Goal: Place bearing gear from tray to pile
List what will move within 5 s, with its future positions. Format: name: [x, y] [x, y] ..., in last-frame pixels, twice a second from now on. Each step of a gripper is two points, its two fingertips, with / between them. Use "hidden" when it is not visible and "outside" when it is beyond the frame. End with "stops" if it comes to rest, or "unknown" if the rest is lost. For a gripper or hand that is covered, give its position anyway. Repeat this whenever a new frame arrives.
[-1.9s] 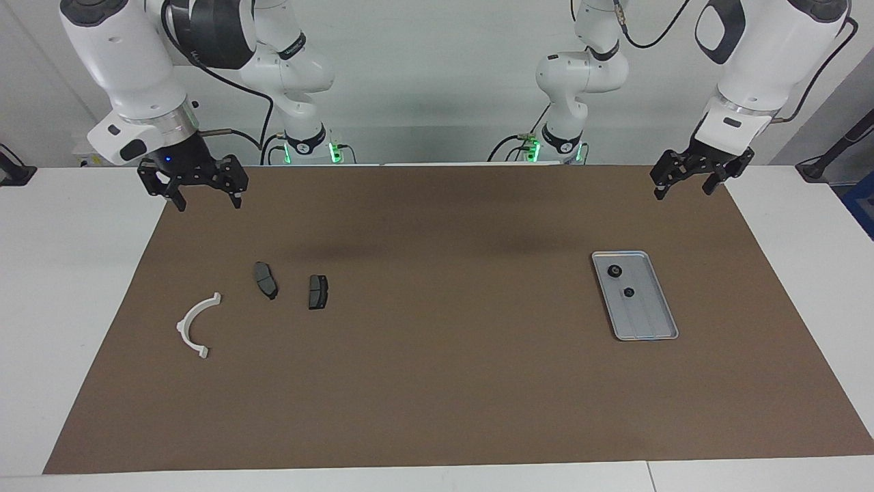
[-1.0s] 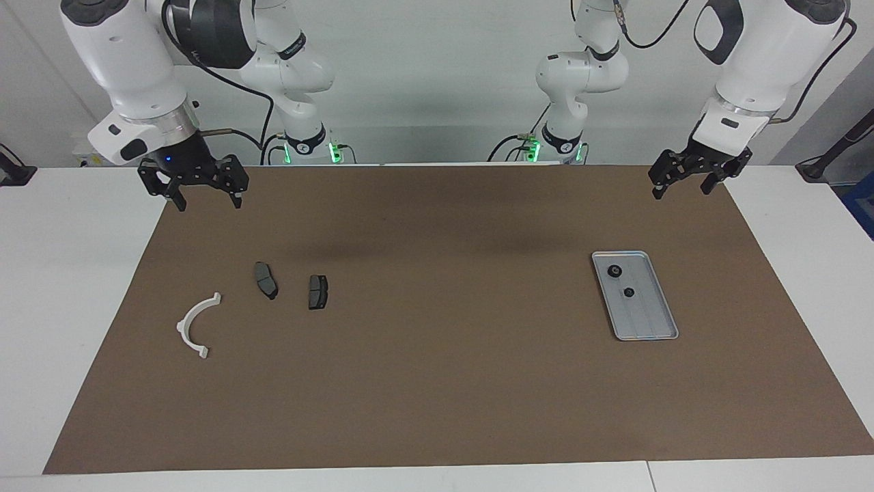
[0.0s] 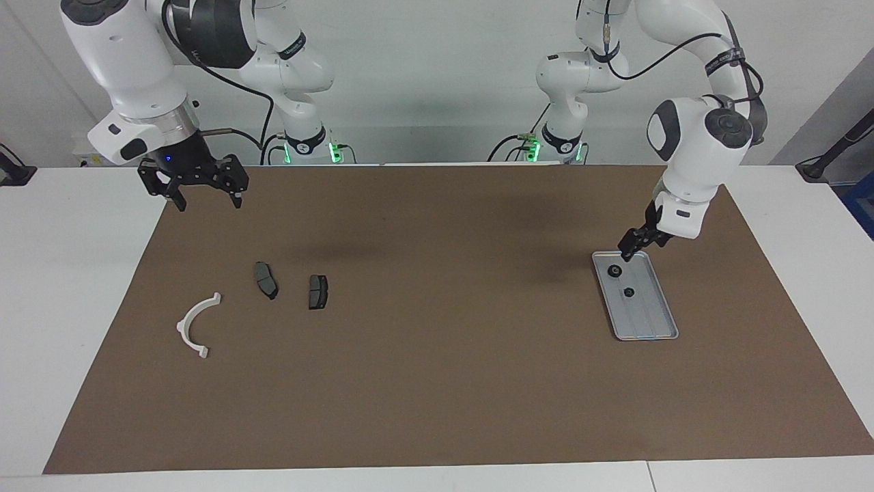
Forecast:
larger black bearing gear: [615, 271] [615, 271] [615, 271] [615, 271] [615, 271] [615, 271] [612, 273] [591, 276] [528, 284] [478, 307] [479, 307]
robot's left gripper: [629, 258]/[660, 244] [619, 266]/[643, 254] [609, 273]/[633, 263] [611, 277]/[632, 269] [609, 277]/[631, 269] [608, 276]/[627, 269] [612, 275]/[622, 271] [586, 280]/[597, 274] [499, 294]/[510, 287] [478, 313]/[488, 305] [478, 313]/[487, 305]

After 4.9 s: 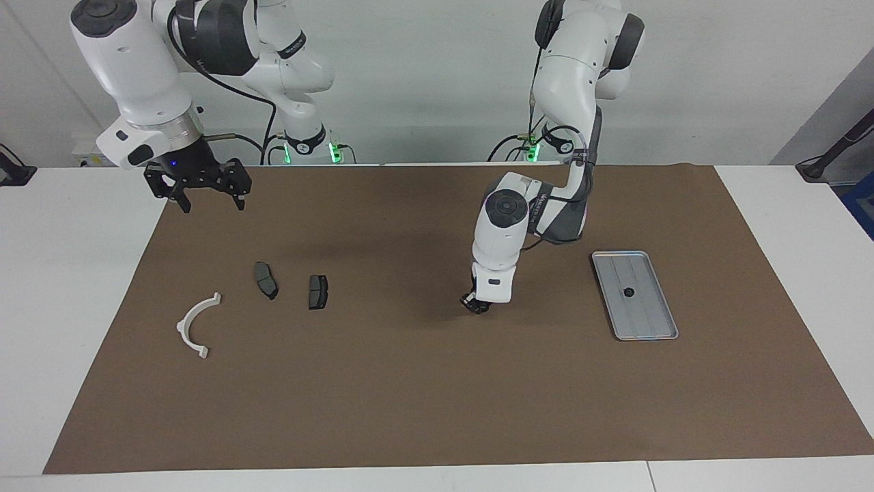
robot's left gripper: [478, 312]/[487, 304] [475, 315]/[491, 302] [505, 304]/[534, 284] [584, 276]/[619, 265] [622, 287]/[652, 279] [628, 291]/[646, 287] [626, 295]/[643, 290] [625, 295]/[642, 291] [623, 296]/[640, 291] stops
robot's right gripper: [191, 209]/[240, 207] [191, 210]/[241, 208] [191, 210]/[240, 208] [196, 224]/[246, 220] [330, 268]/[377, 265] [430, 266]/[471, 266] [453, 289]/[493, 289] [441, 298]/[481, 300] [449, 297]/[487, 298] [459, 297]/[496, 297] [462, 296]/[499, 295]

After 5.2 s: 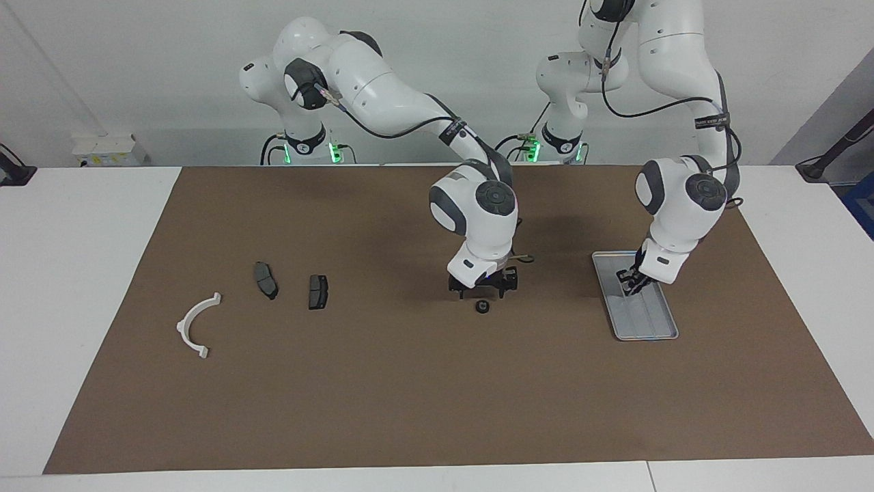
larger black bearing gear: [482, 306] [482, 306] [484, 308] [472, 316] [398, 335] [289, 335] [245, 333] [247, 333] [246, 338] stops
smaller black bearing gear: [628, 290] [638, 283] [637, 283] [613, 284] [532, 281] [467, 296] [466, 306] stops
robot's left gripper: [629, 293]/[637, 291] [638, 286]/[647, 283] [638, 285]/[647, 283] [616, 287]/[624, 284] [530, 281]/[538, 277] [465, 305]/[473, 301] [466, 312]/[473, 307] [467, 311]/[489, 297] [522, 288]/[549, 263] [624, 225]/[656, 203] [653, 194]/[690, 177]
robot's right gripper: [464, 297]/[500, 297] [465, 302]/[502, 302] [479, 305]/[492, 305] [470, 313]/[483, 313] [395, 332]/[410, 331] [269, 328]/[286, 325] [236, 331]/[252, 328] [241, 331]/[256, 327] [238, 336]/[253, 332] [242, 339]/[256, 336] [233, 340]/[266, 332]

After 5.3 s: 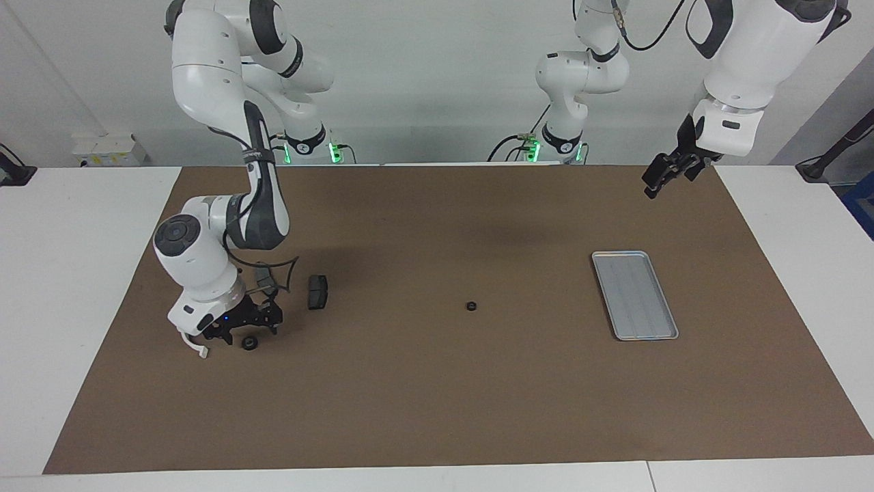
smaller black bearing gear: [471, 306] [471, 306] [471, 306] [471, 306] [471, 306] [471, 306] [473, 307] [474, 308] [461, 313] [383, 332] [310, 342]
robot's right gripper: [239, 344]/[281, 334] [330, 311]/[374, 305] [426, 288]/[464, 285] [455, 306]/[489, 303] [462, 309]/[495, 306] [464, 314]/[491, 312] [463, 315]/[490, 313] [474, 313]/[486, 311] [460, 315]/[470, 315] [380, 336]/[391, 333] [299, 348]/[309, 344]

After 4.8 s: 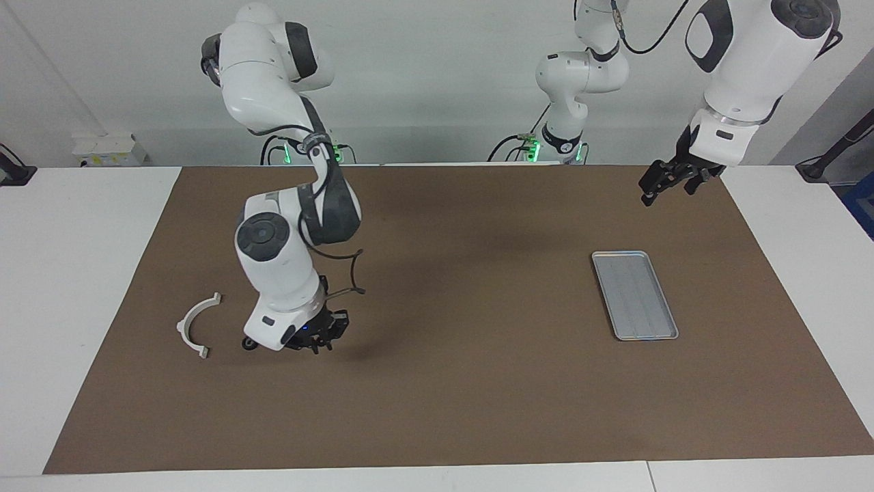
smaller black bearing gear: [321, 347] [297, 336] [277, 331] stops
robot's right gripper: [319, 350]/[330, 346] [295, 339]/[305, 335] [273, 336]/[283, 332] [277, 340]/[287, 336] [275, 340]/[296, 333] [263, 331]/[306, 320] [216, 268]/[267, 262] [167, 194]/[219, 194] [177, 178]/[226, 177] [191, 193]/[240, 192] [187, 196]/[235, 196]

